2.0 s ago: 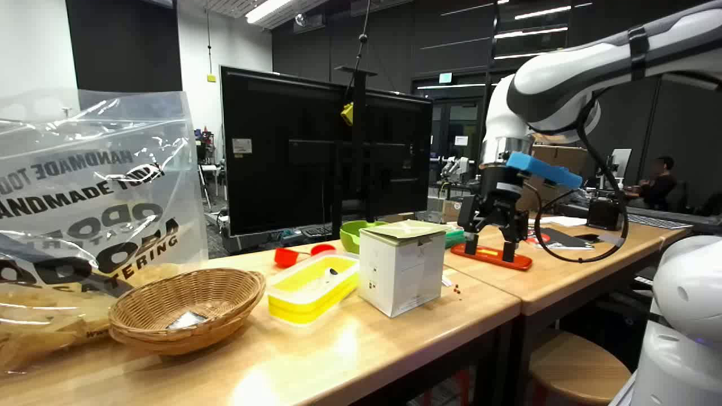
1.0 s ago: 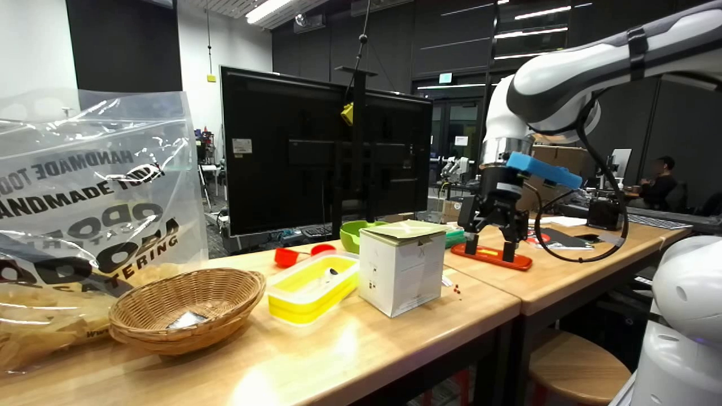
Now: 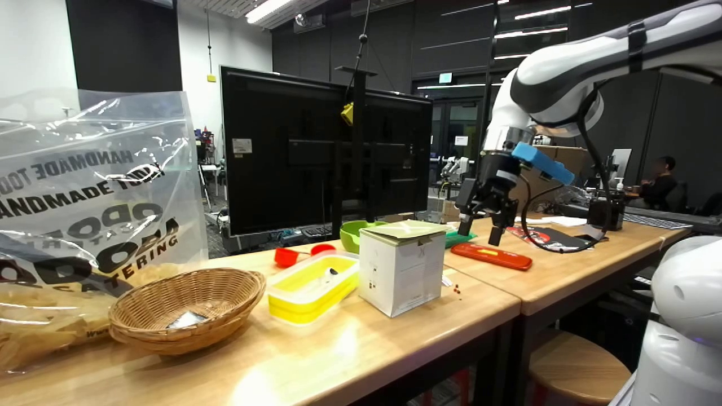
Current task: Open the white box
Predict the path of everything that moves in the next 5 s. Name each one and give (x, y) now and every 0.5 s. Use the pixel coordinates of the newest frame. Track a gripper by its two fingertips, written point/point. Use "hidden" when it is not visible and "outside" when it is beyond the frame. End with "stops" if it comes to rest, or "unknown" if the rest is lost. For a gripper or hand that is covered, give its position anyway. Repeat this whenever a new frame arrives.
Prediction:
gripper: (491, 244)/(464, 235) (477, 230)/(454, 211) (473, 231)/(452, 206) (469, 236)/(447, 209) (463, 241)/(444, 212) (462, 238)/(449, 203) (462, 244)/(452, 206) (461, 244)/(451, 206) (451, 243)/(442, 205) (441, 240)/(432, 203) (435, 228)/(427, 192)

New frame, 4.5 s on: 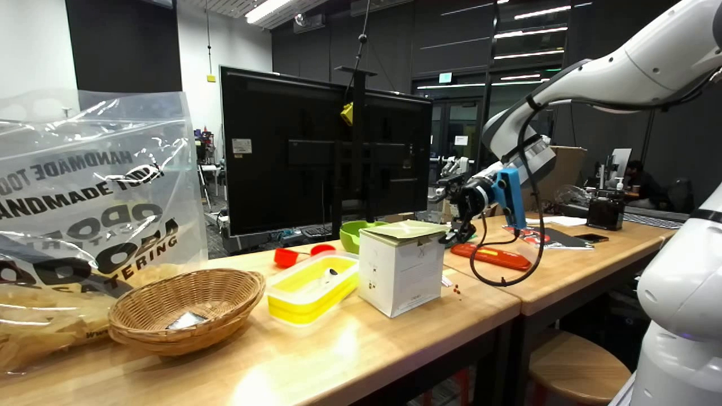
white cardboard box: (402, 266) (401, 262) (400, 258) (399, 255) (399, 253) (397, 250) stops
gripper: (442, 241)/(433, 204) (435, 229)/(427, 192) (432, 217)/(423, 179) (426, 199)/(417, 161) (419, 196)/(408, 160) (405, 202)/(387, 174) (396, 198)/(374, 175) (396, 189)/(373, 167) (392, 180)/(367, 164) stops

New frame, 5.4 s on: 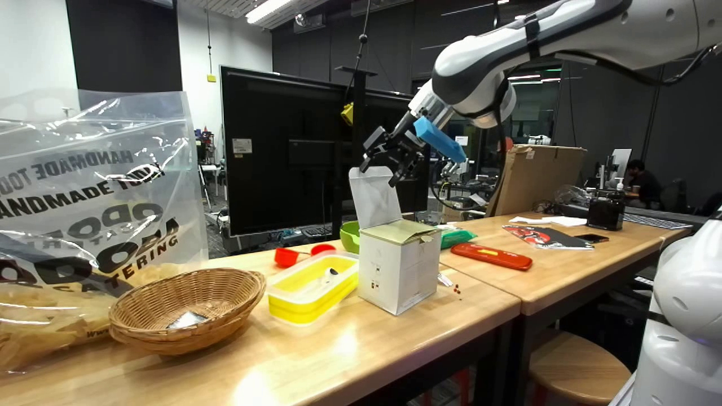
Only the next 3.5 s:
white cardboard box: (393, 247) (392, 249) (392, 252) (393, 256) (393, 260) (394, 262) stops
gripper: (389, 184)/(363, 170) (389, 192)/(362, 180) (386, 199)/(359, 188) (380, 198)/(353, 188) (376, 211)/(348, 202) (376, 218)/(348, 211) stops

